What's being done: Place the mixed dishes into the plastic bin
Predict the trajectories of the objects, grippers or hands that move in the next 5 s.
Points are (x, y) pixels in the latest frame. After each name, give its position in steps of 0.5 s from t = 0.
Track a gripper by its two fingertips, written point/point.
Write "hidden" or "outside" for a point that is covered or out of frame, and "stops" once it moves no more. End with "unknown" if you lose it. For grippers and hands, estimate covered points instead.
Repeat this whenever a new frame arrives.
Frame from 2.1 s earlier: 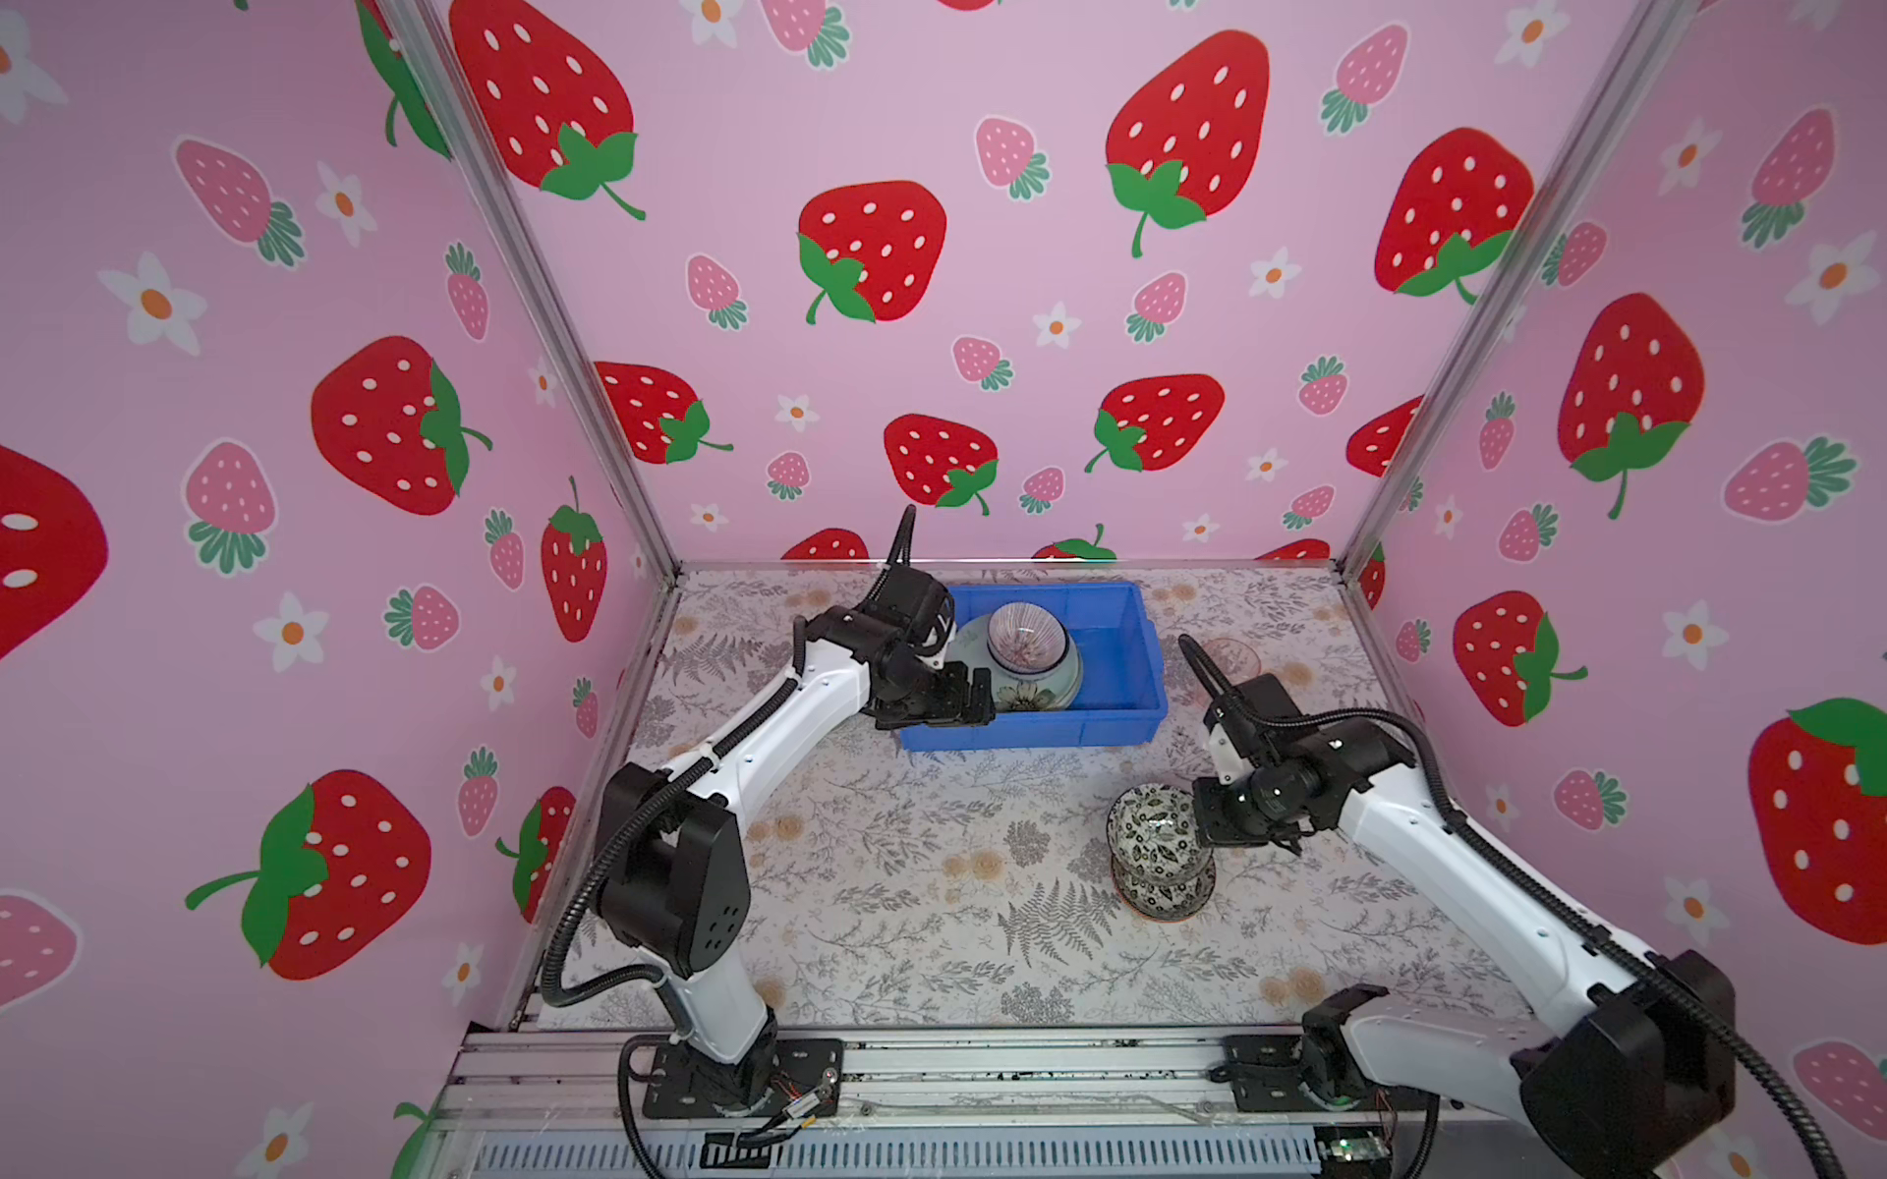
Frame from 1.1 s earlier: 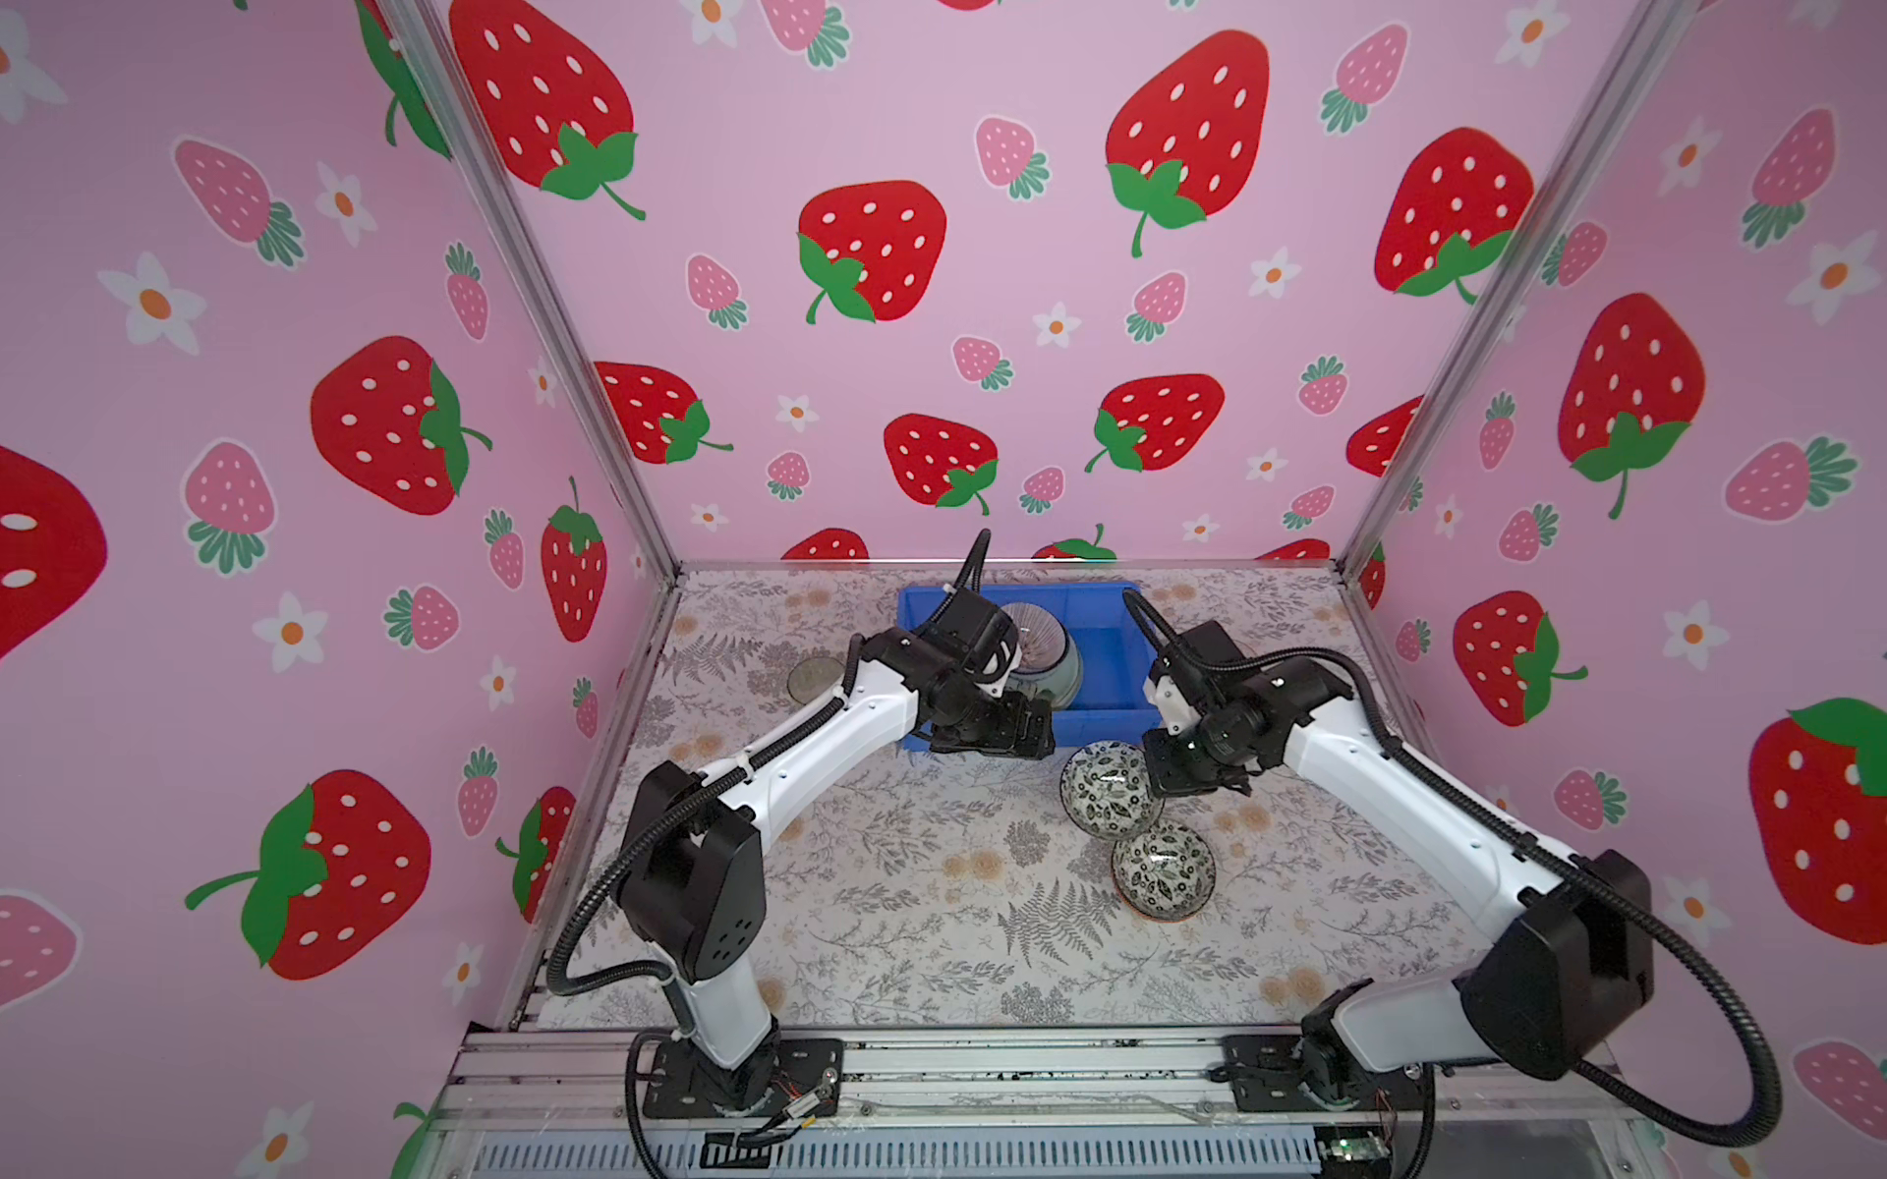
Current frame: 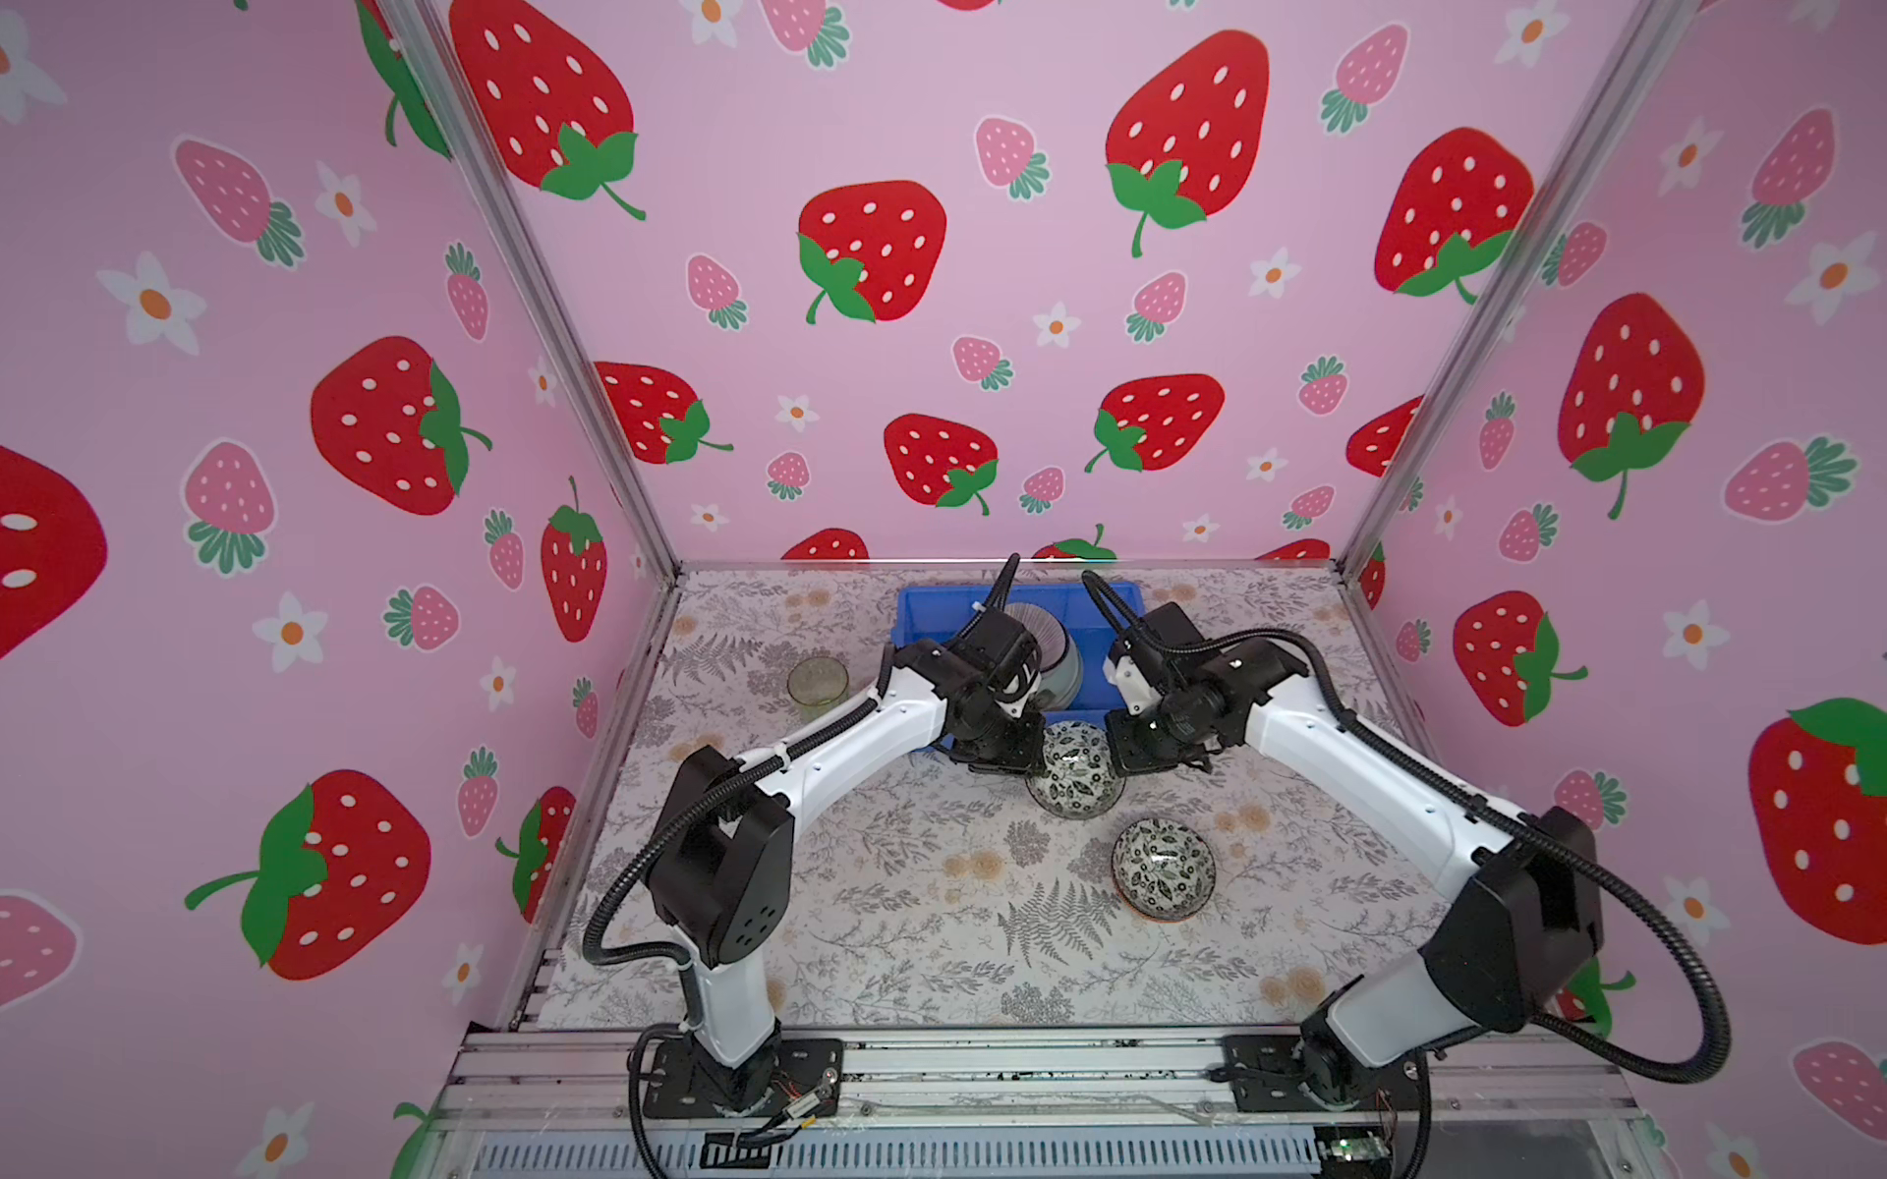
black and white leaf-patterned bowl: (1073, 769) (1065, 772) (1045, 763) (1012, 730) (1019, 678) (1025, 626) stops
robot's left gripper: (1018, 765)/(1042, 767) (1028, 767)/(1035, 768) (1014, 764)/(1020, 765) (967, 733)/(973, 734) (986, 649)/(992, 648) (993, 617)/(998, 617) (989, 621)/(994, 621) (991, 630)/(997, 629) (997, 629)/(1007, 627) (991, 628)/(1025, 620) (987, 628)/(1034, 617)
robot's right gripper: (1114, 763)/(1116, 763) (1106, 764)/(1108, 764) (1091, 757)/(1102, 755) (1094, 735)/(1124, 733) (1098, 768)/(1161, 769) (1137, 796)/(1202, 802) stops

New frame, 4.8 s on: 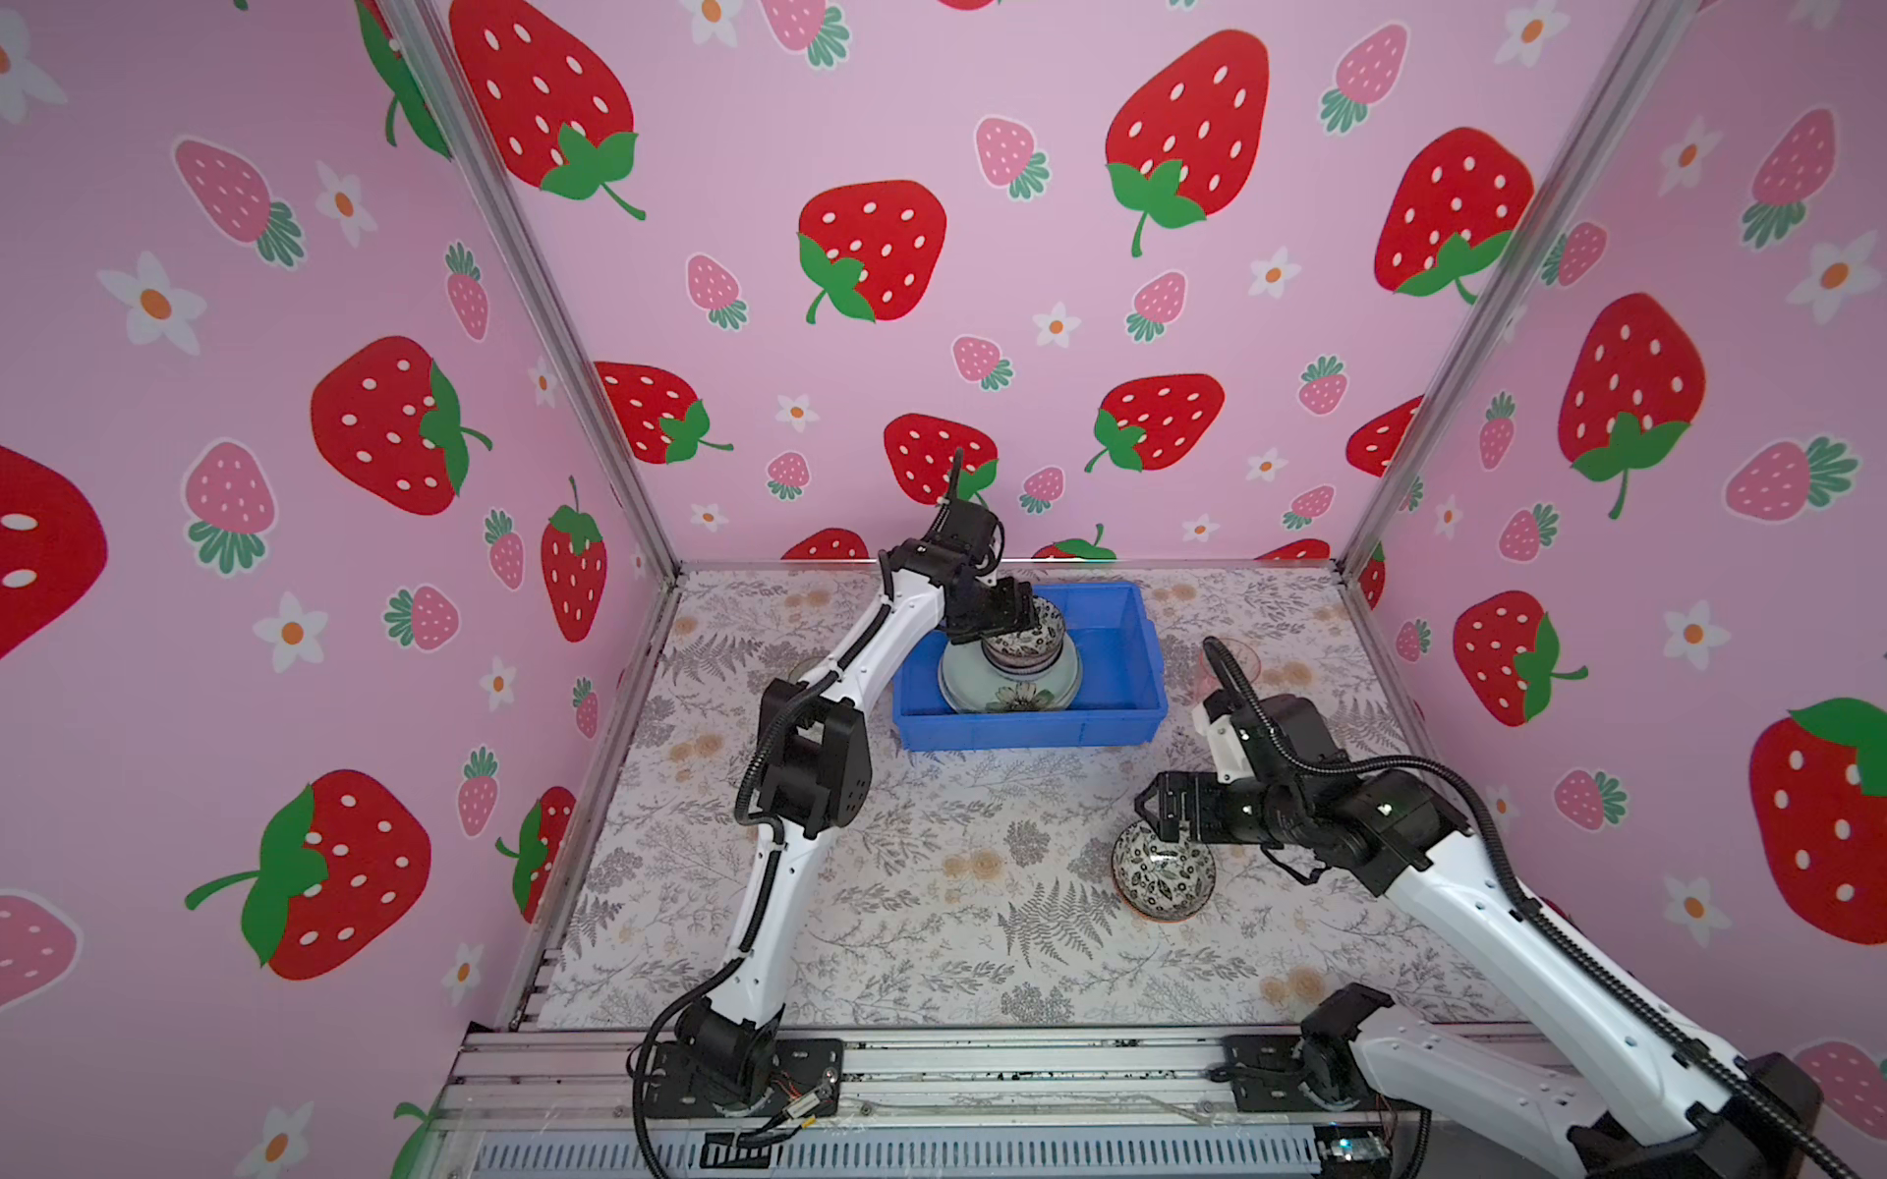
robot's left gripper: (988, 628)/(1034, 618) (986, 626)/(1033, 616) (969, 611)/(1020, 602) (978, 618)/(1028, 607) (989, 630)/(1037, 618) (990, 632)/(1039, 620) (977, 603)/(1030, 593) (924, 675)/(985, 676) stops
robot's right gripper: (1138, 804)/(1206, 811) (1138, 804)/(1206, 811) (1138, 804)/(1206, 811) (1138, 804)/(1206, 811) (1140, 807)/(1207, 814) (1142, 806)/(1211, 813) (1174, 816)/(1250, 828) (1199, 865)/(1245, 872) (1198, 869)/(1224, 872) (1199, 866)/(1213, 868) (1201, 865)/(1210, 866)

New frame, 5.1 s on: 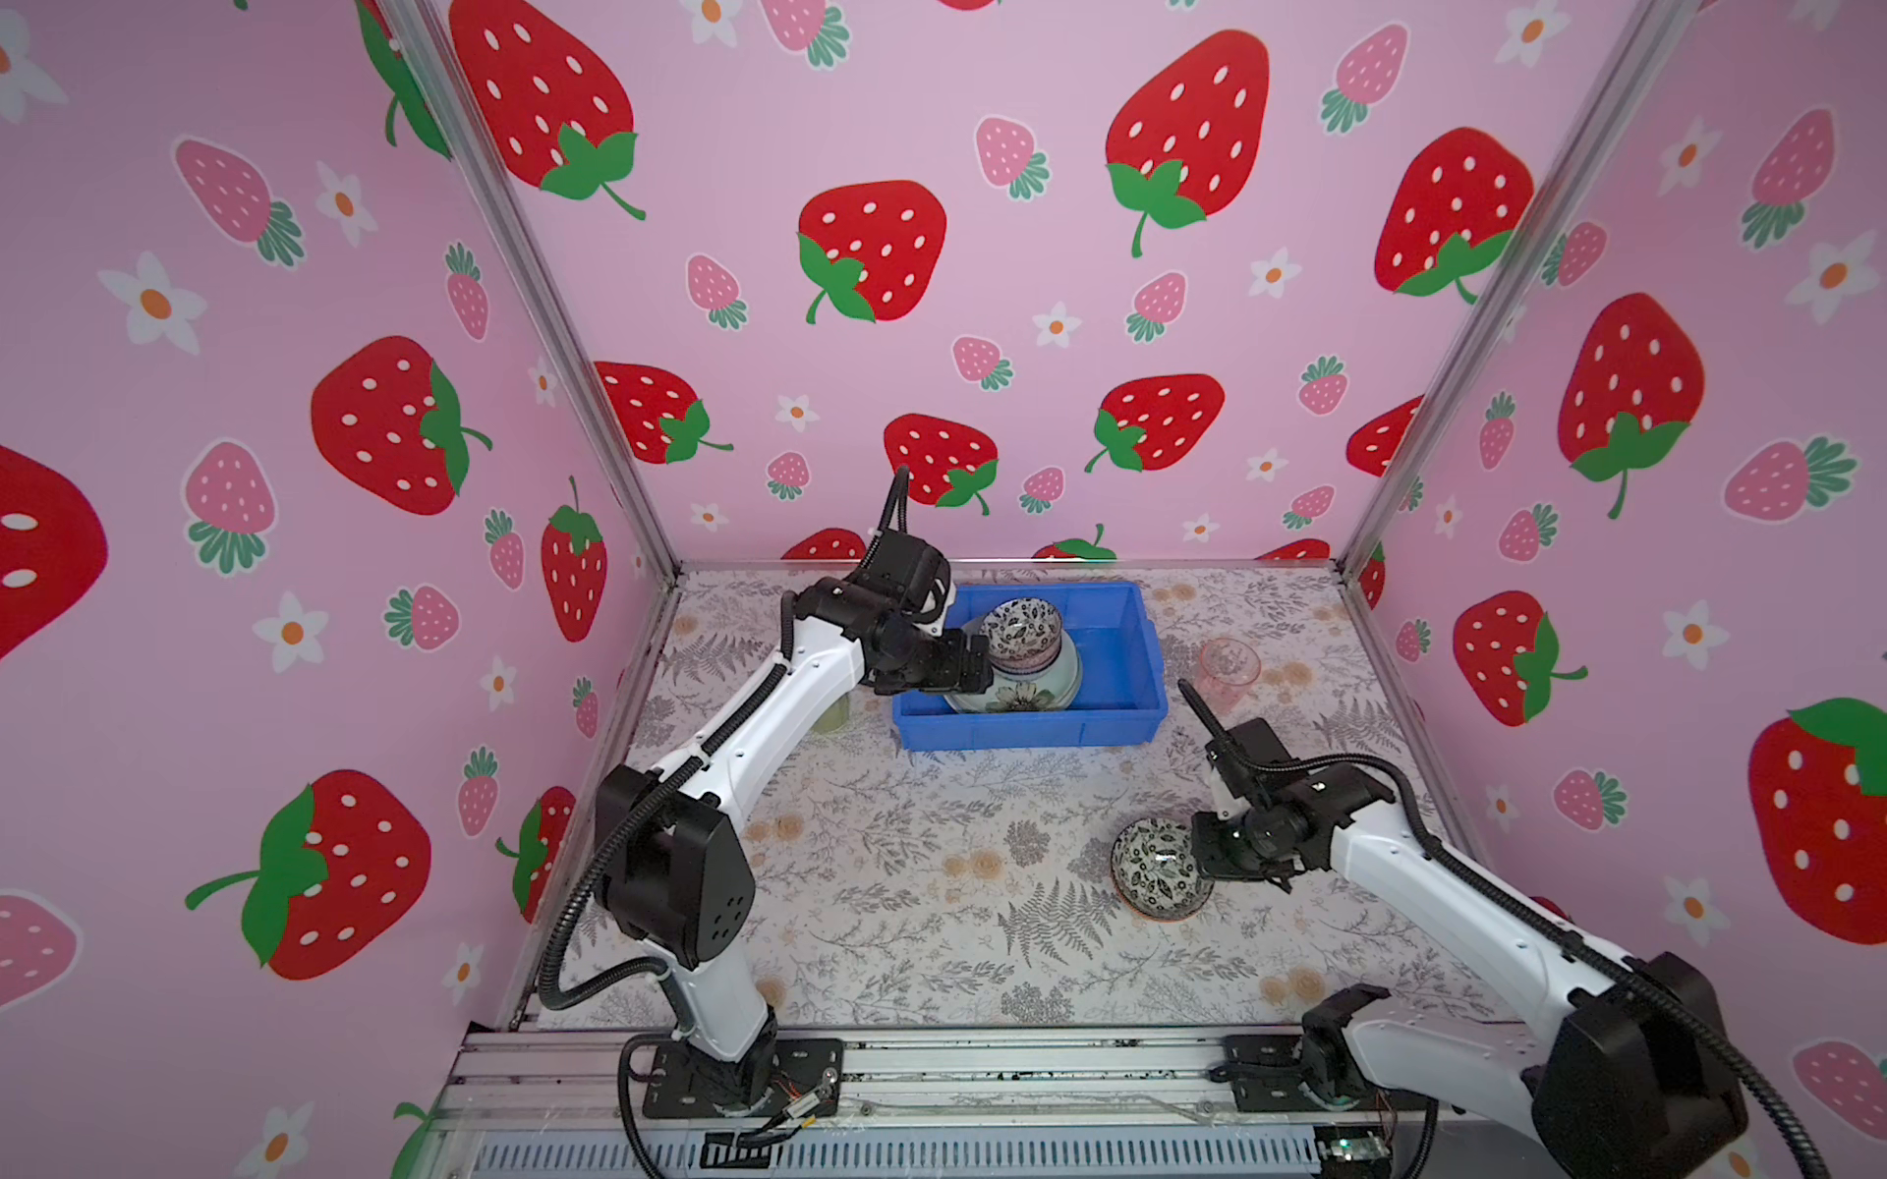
black and white leaf-patterned bowl: (1162, 867) (1157, 858) (1154, 852) (1159, 852) (1155, 844) (1143, 814) (1138, 807) stops
robot's left gripper: (925, 678)/(989, 677) (923, 677)/(987, 673) (935, 679)/(1000, 678) (943, 718)/(1010, 713) (1008, 776)/(1077, 775) (1048, 800)/(1112, 804) (1069, 780)/(1117, 788) (1073, 775)/(1107, 782) (1082, 773)/(1101, 776) stops
robot's right gripper: (1201, 864)/(1209, 865) (1199, 860)/(1202, 860) (1201, 851)/(1204, 851) (1209, 853)/(1211, 853) (1202, 849)/(1205, 849) (1182, 797)/(1184, 797) stops

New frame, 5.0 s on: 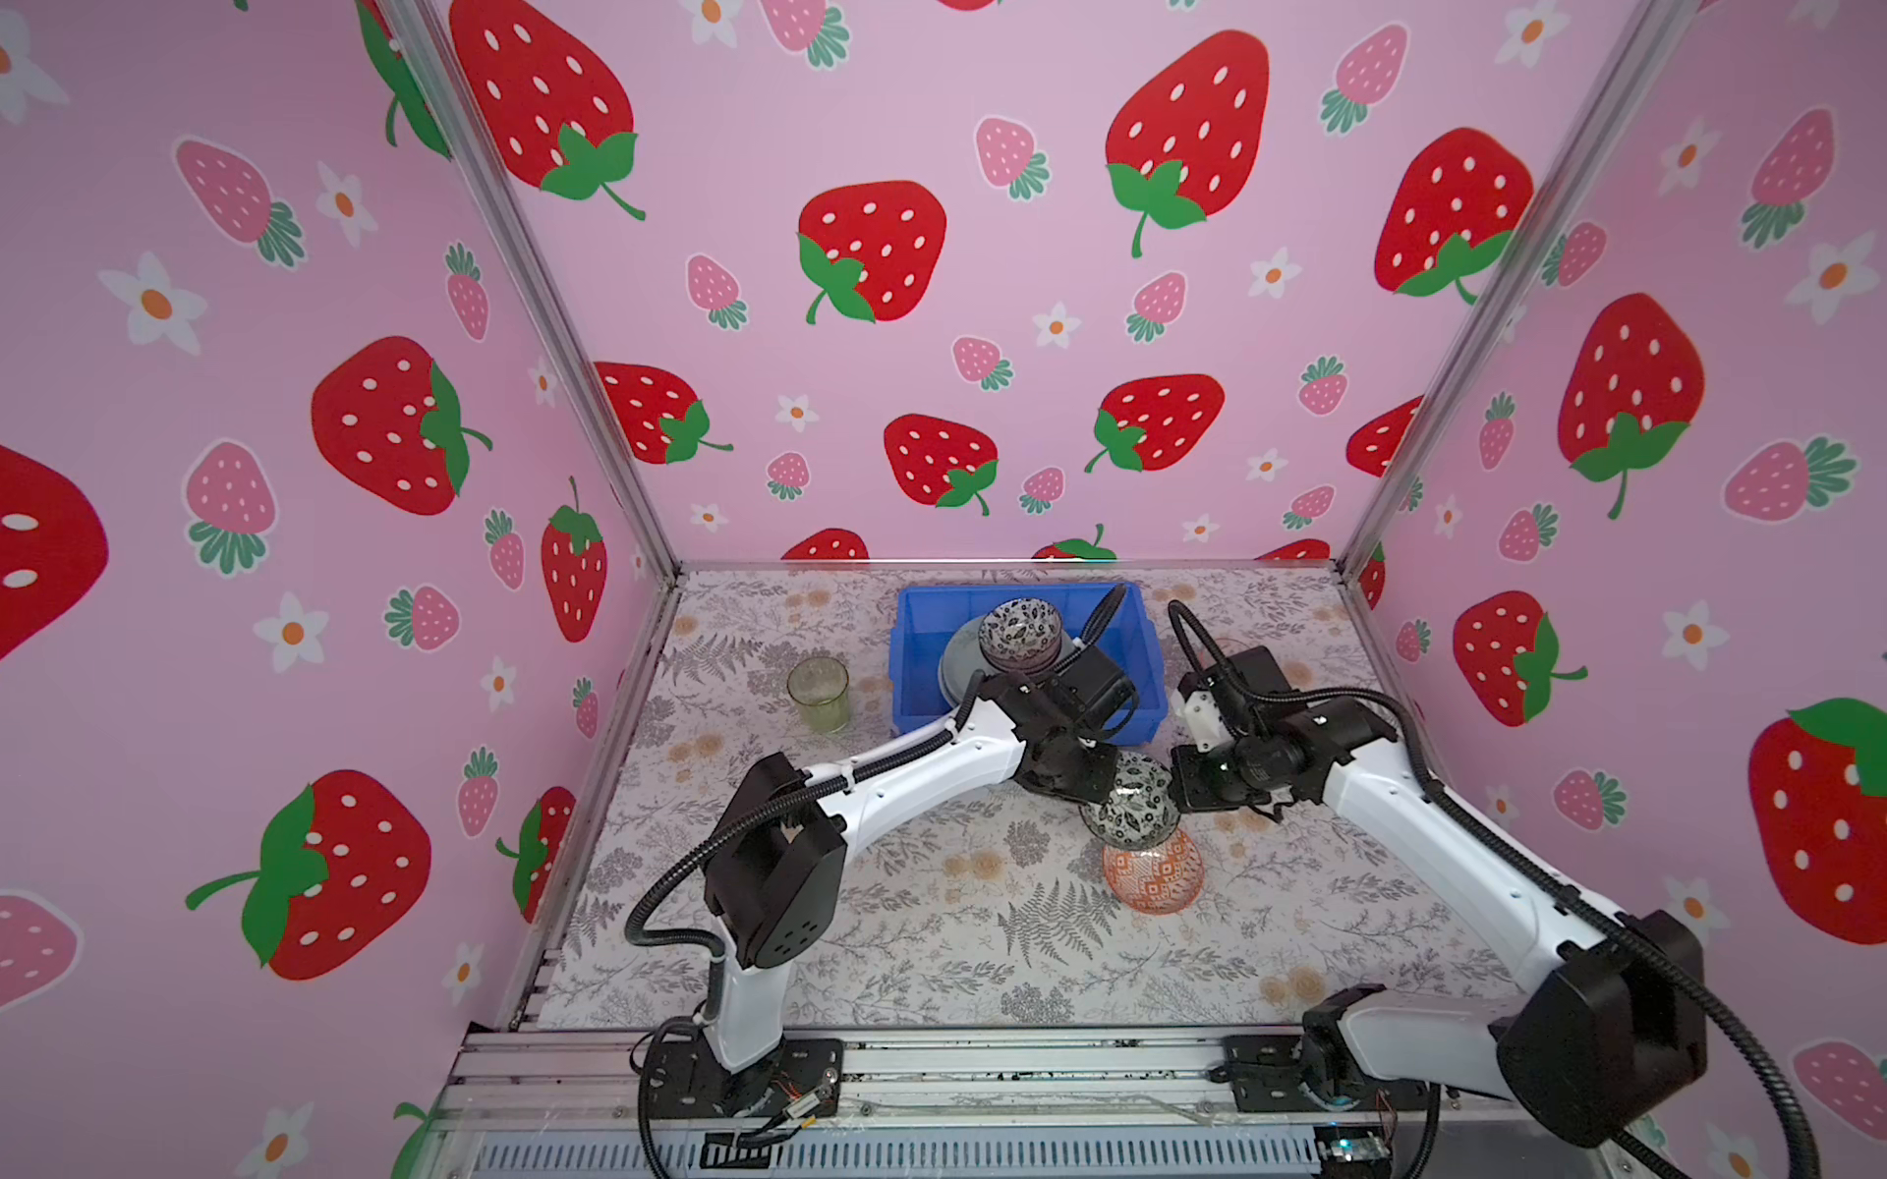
black and white leaf-patterned bowl: (1129, 802) (1121, 805) (1087, 714) (1052, 647) (1033, 628) (1023, 620) stops
robot's left gripper: (1086, 784)/(1090, 785) (1074, 784)/(1078, 785) (1042, 703)/(1046, 704) (1009, 641)/(1012, 641) (991, 618)/(995, 618) (976, 616)/(980, 616) (979, 622)/(982, 621) (980, 628)/(990, 625) (966, 635)/(1013, 623) (932, 606)/(998, 593) (871, 666)/(945, 663)
robot's right gripper: (1172, 794)/(1174, 794) (1156, 774)/(1186, 775) (1159, 788)/(1227, 797) (1164, 810)/(1228, 823) (1161, 823)/(1225, 835) (1156, 826)/(1221, 837) (1143, 813)/(1207, 825) (1137, 808)/(1200, 819) (1134, 804)/(1197, 814) (1141, 787)/(1207, 796) (1160, 818)/(1231, 829)

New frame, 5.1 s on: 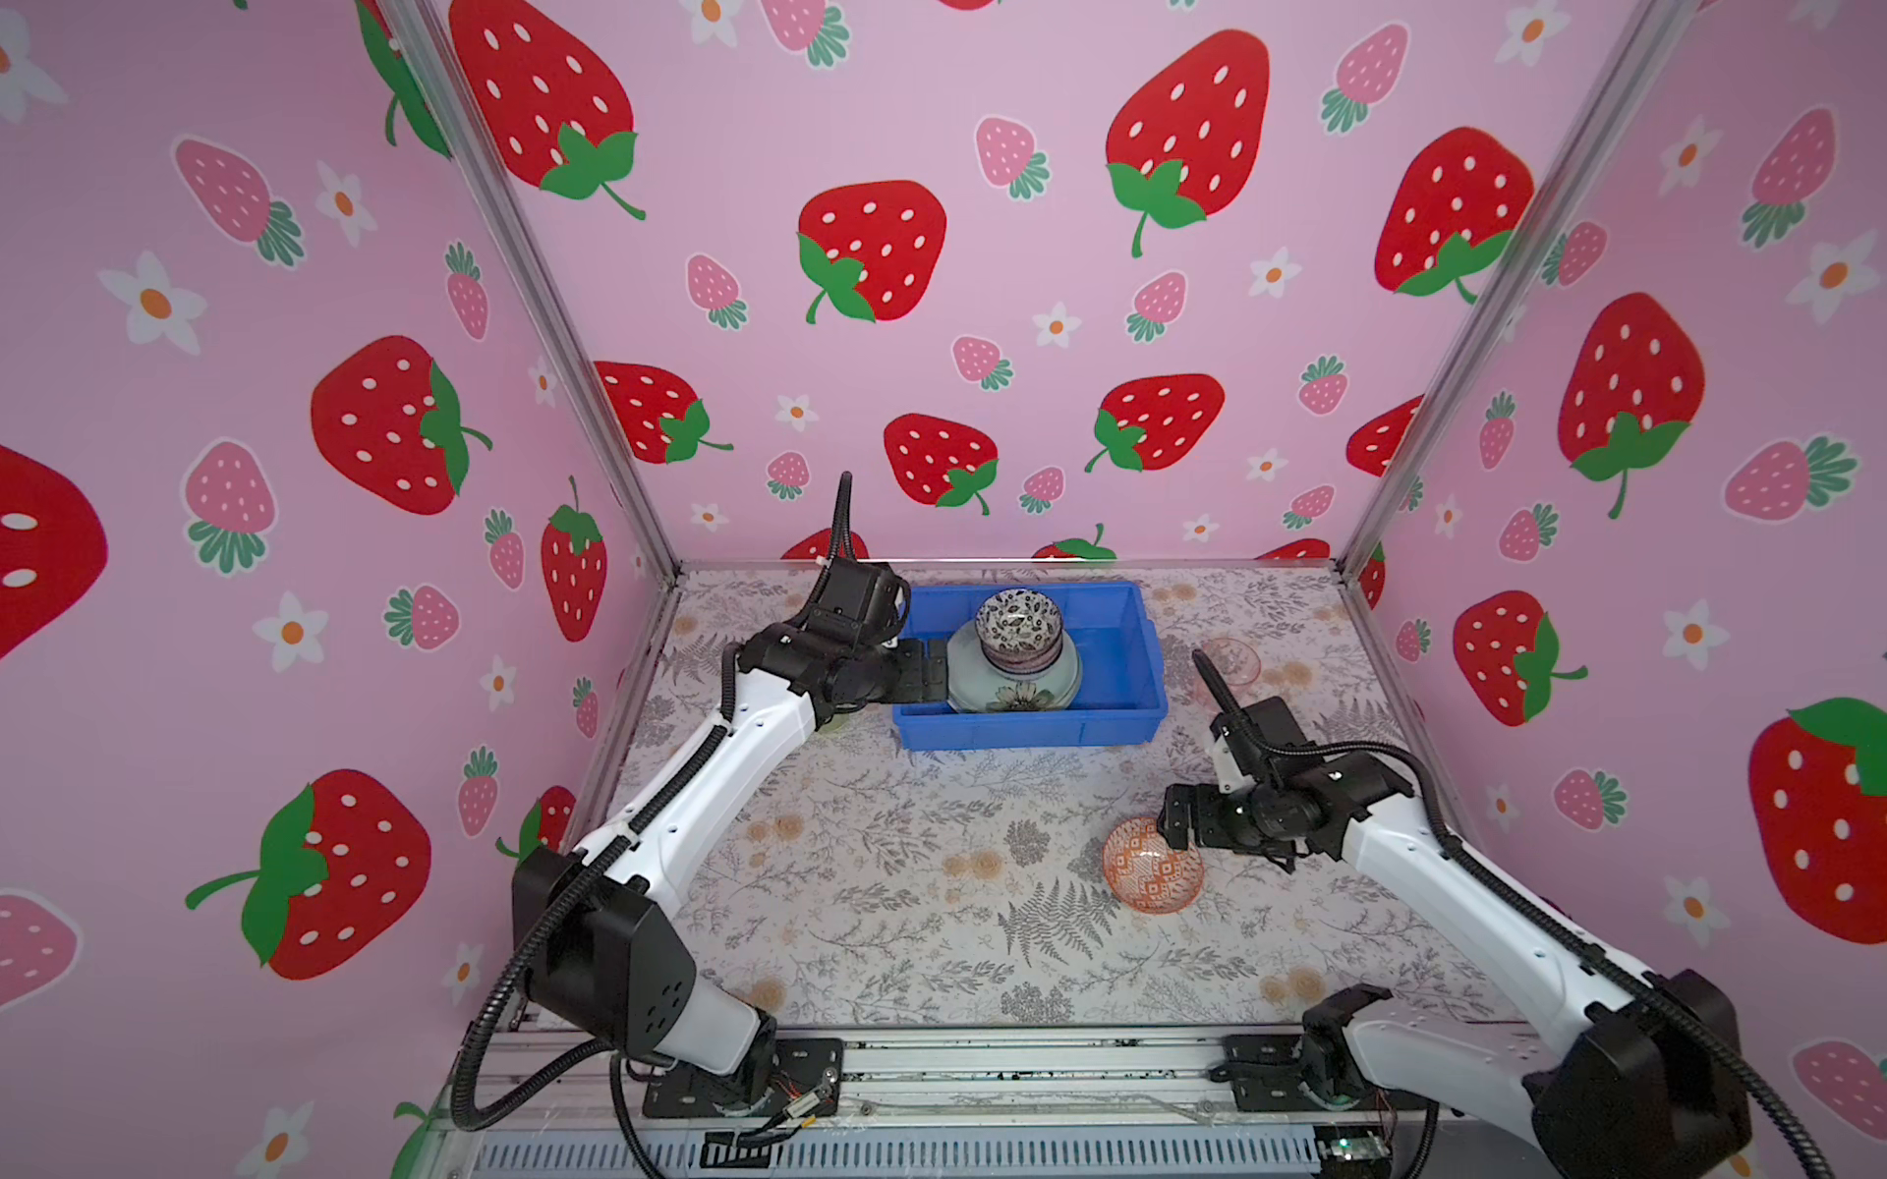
orange patterned bowl: (1153, 864) (1153, 864) (1153, 864) (1153, 864) (1153, 864) (1142, 835) (1121, 802) stops
robot's left gripper: (870, 673)/(943, 669) (908, 712)/(976, 712) (929, 725)/(994, 723) (940, 730)/(1005, 730) (959, 730)/(1026, 736) (969, 735)/(1037, 743) (987, 759)/(1059, 764) (1020, 785)/(1074, 791) (1055, 779)/(1083, 782) stops
robot's right gripper: (1161, 826)/(1232, 838) (1169, 852)/(1238, 870) (1170, 858)/(1233, 876) (1168, 863)/(1205, 874) (1174, 870)/(1193, 874) (1178, 845)/(1182, 846) (1151, 804)/(1154, 804) stops

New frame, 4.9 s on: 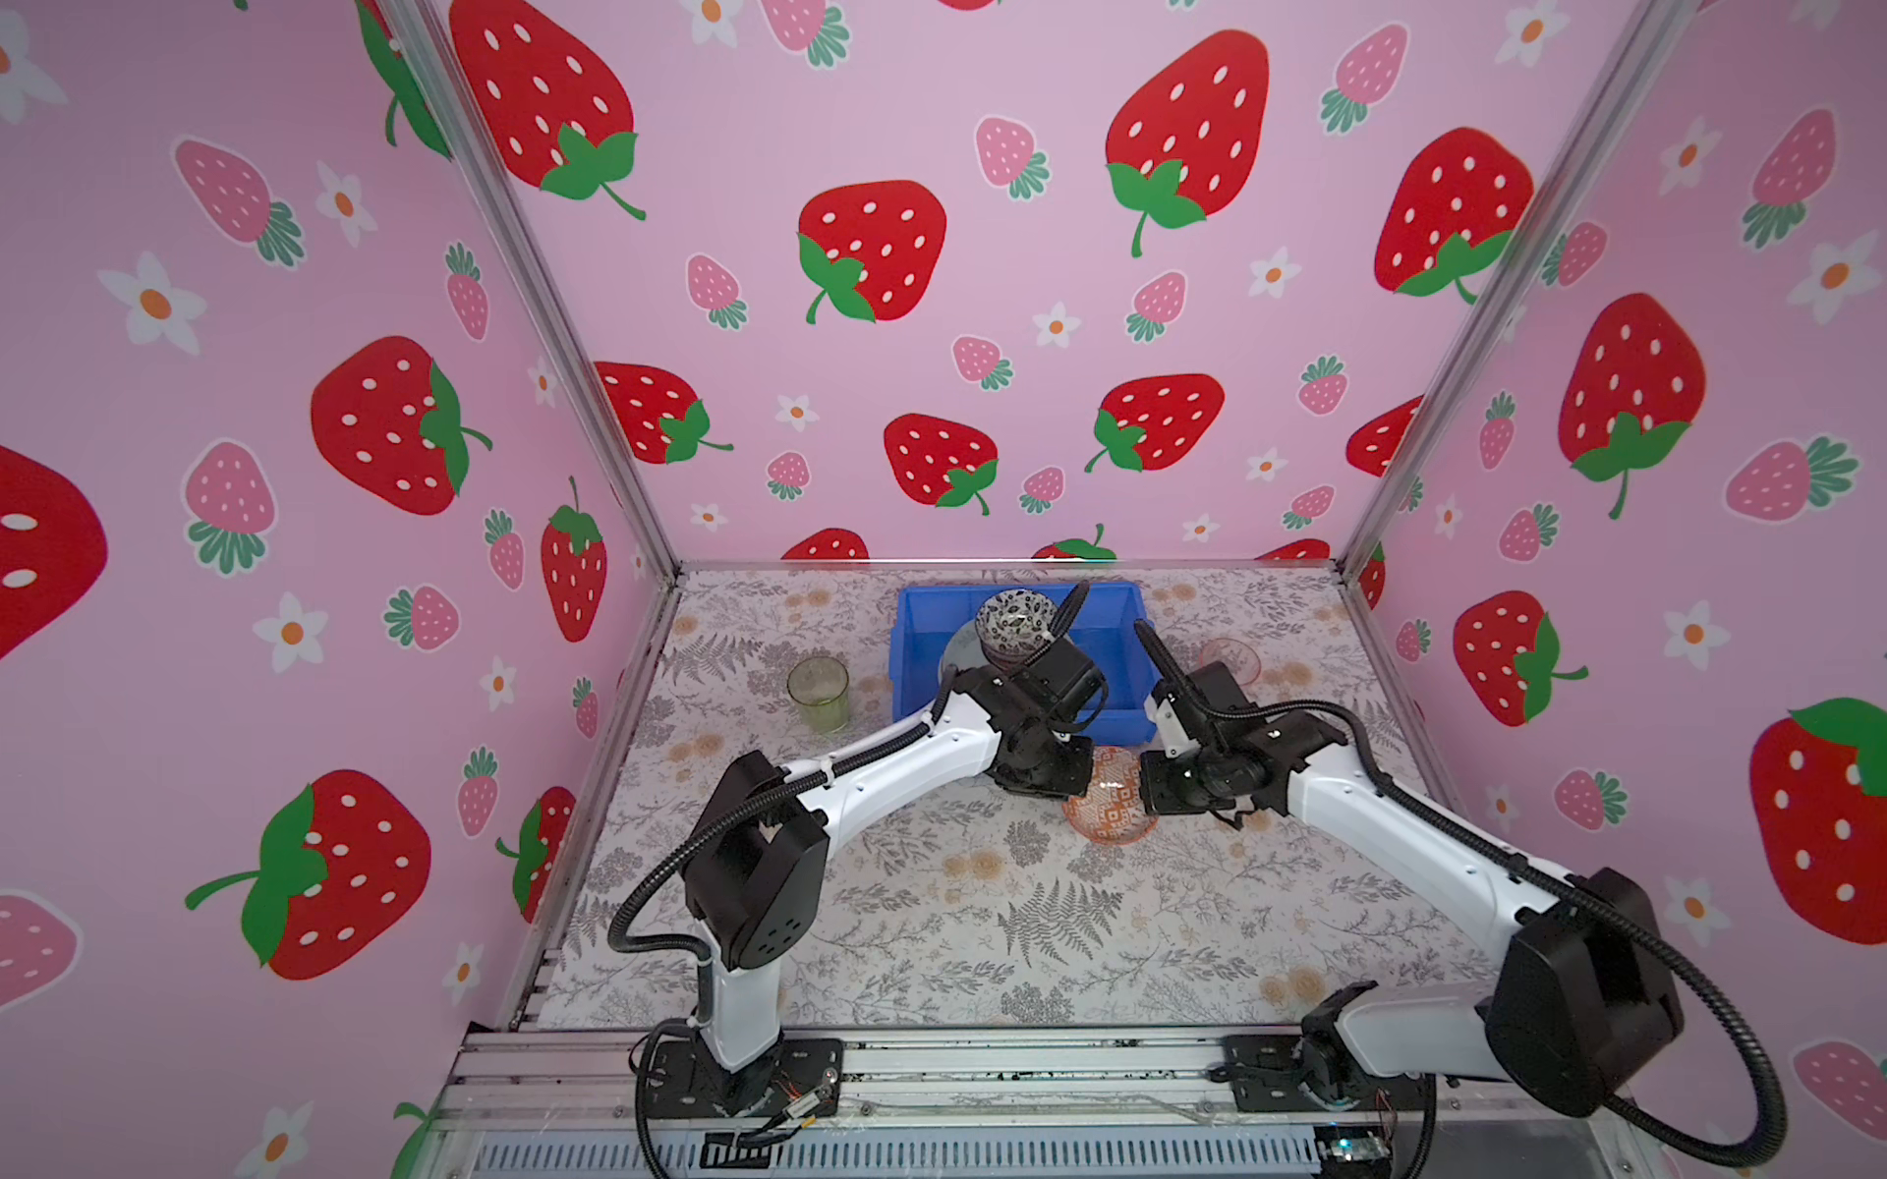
orange patterned bowl: (1112, 796) (1112, 796) (1112, 796) (1098, 779) (1075, 751) (1037, 647) (1024, 610) stops
robot's left gripper: (1066, 785)/(1071, 786) (1067, 785)/(1071, 785) (1067, 787)/(1071, 788) (1066, 790)/(1070, 791) (1032, 760)/(1036, 760) (991, 646)/(995, 646) (981, 602)/(985, 602) (983, 610)/(987, 609) stops
robot's right gripper: (1143, 794)/(1147, 795) (1144, 792)/(1149, 793) (1144, 783)/(1155, 784) (1150, 769)/(1178, 772) (1164, 768)/(1232, 779) (1187, 811)/(1257, 826) (1206, 840)/(1275, 861) (1221, 857)/(1292, 884) stops

